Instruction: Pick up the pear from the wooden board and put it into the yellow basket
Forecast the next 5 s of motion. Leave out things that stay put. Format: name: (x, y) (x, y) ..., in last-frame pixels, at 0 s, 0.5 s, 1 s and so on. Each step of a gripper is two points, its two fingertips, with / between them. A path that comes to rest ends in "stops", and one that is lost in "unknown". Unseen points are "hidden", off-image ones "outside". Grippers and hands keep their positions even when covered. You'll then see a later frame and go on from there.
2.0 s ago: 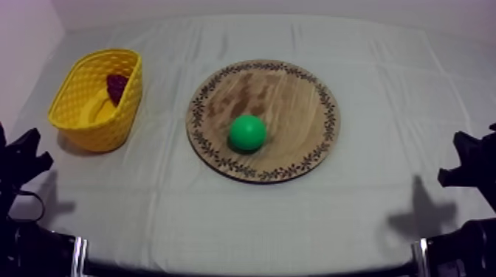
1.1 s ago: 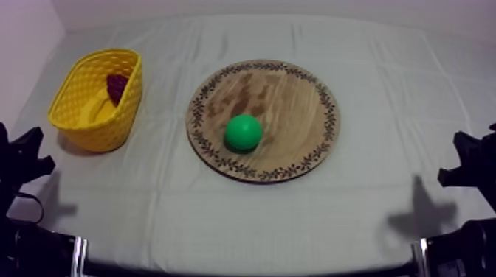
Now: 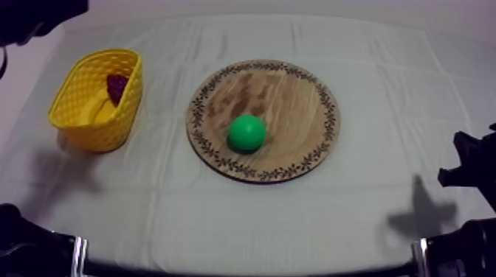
green round pear: (247, 133) (246, 133) (246, 133) (246, 133) (246, 133) (246, 133) (246, 132) (239, 128) stops
robot's left gripper: (87, 12)/(87, 12) (177, 5)/(177, 5) (220, 66)/(220, 66) (204, 70)/(240, 84) (196, 91)/(248, 111) (206, 113)/(254, 134) (212, 121)/(259, 142) (218, 120)/(261, 141) (219, 122)/(259, 145) (223, 125)/(257, 145) (226, 123)/(257, 140)

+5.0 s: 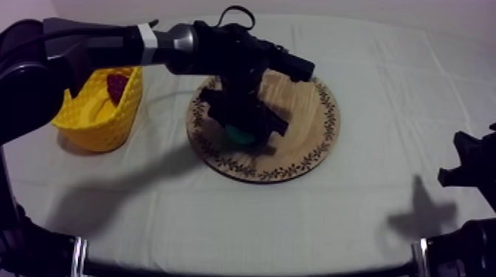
green round pear: (243, 128) (231, 118) (182, 92) (132, 88) (82, 83) (90, 91) (104, 104) (106, 111) stops
robot's left gripper: (226, 123)/(257, 140) (217, 112)/(249, 128) (174, 92)/(208, 106) (105, 66)/(138, 73) (66, 83)/(97, 85) (68, 97)/(99, 102) (56, 91)/(100, 93) (46, 70)/(76, 69) (29, 68)/(37, 69) (29, 111)/(33, 111) (36, 133)/(40, 133)

